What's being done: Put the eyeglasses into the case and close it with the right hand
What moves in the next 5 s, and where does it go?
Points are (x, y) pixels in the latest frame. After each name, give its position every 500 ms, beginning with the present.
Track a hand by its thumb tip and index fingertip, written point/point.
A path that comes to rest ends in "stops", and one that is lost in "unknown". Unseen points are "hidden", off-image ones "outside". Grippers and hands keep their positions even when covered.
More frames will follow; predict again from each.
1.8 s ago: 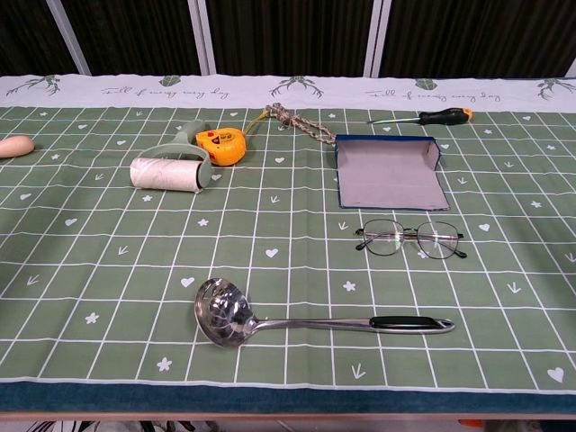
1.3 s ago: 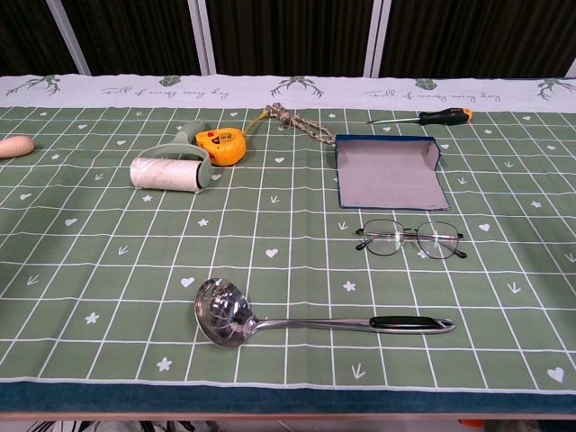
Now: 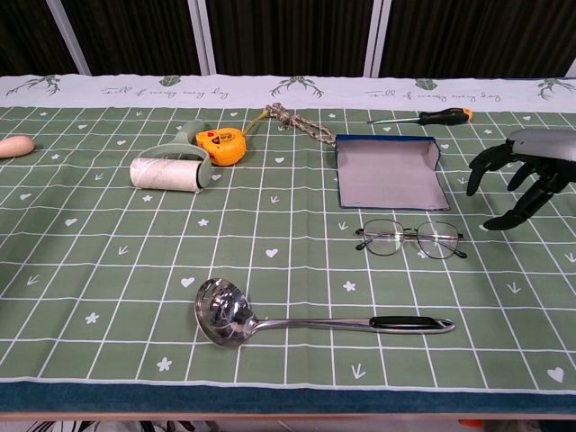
thin-framed eyeglasses: (410, 239) (410, 239) (410, 239) (410, 238) (409, 234) (408, 202) (410, 156) (400, 156) (397, 157) (394, 158) (391, 160)
right robot hand: (484, 225)/(469, 193) (434, 238)/(428, 212) (412, 234)/(411, 216) (406, 234)/(410, 222) (406, 227)/(411, 225) (407, 196)/(411, 192) (408, 149)/(411, 145) (398, 150)/(401, 146) (396, 152)/(399, 149) (394, 156)/(395, 147) (393, 154)/(388, 124)

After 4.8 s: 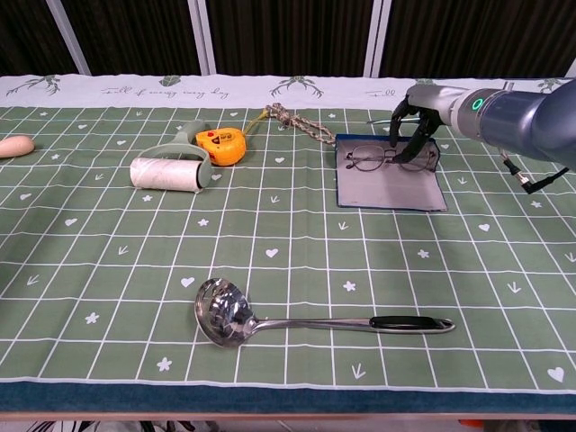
right robot hand: (393, 159)/(393, 146) (395, 153)/(384, 118) (401, 157)/(379, 129) (412, 182)/(388, 157) (415, 187)/(394, 162) (414, 180)/(394, 163) (416, 203)/(395, 148) (428, 209)/(406, 128) (414, 218)/(394, 135) (406, 215)/(387, 137) (402, 212)/(385, 141)

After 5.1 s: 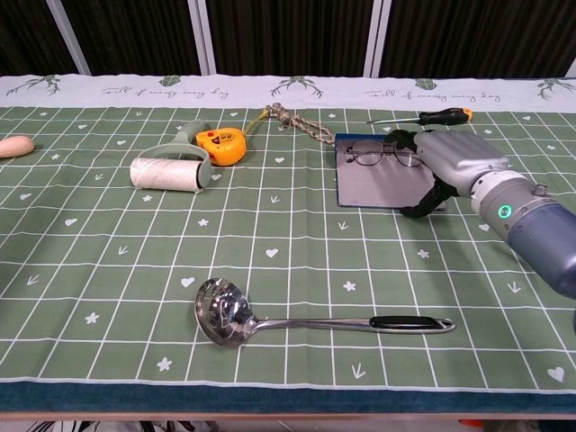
thin-framed eyeglasses: (390, 153) (388, 151) (387, 148) (385, 142) (384, 141) (384, 140) (380, 144) hidden hidden hidden hidden
blue folding glasses case: (390, 172) (389, 169) (388, 162) (386, 150) (385, 147) (385, 147) (380, 149) (368, 155) (352, 161) (347, 163) (345, 168)
right robot hand: (401, 211)/(384, 142) (400, 207)/(383, 147) (399, 197)/(383, 151) (400, 179)/(383, 139) (401, 169)/(387, 139) (396, 162)/(393, 154) (391, 161)/(388, 150) (379, 155)/(376, 142) (363, 145)/(360, 133) (359, 143)/(355, 131) (354, 154)/(344, 127)

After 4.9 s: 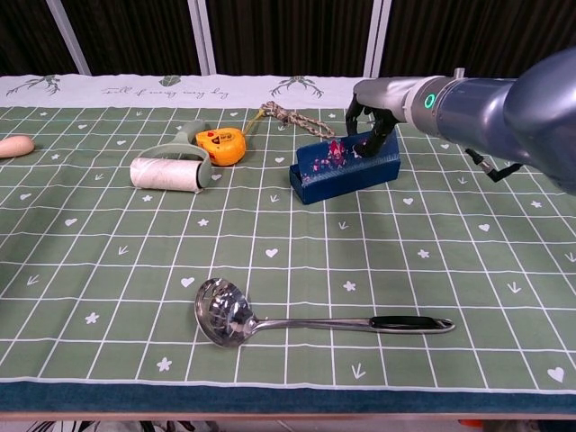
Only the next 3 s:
right robot hand: (356, 148)/(352, 136) (350, 170)/(324, 101) (371, 180)/(345, 129) (364, 175)/(350, 150) (369, 178)/(350, 139) (418, 172)/(388, 95) (492, 149)/(464, 52)

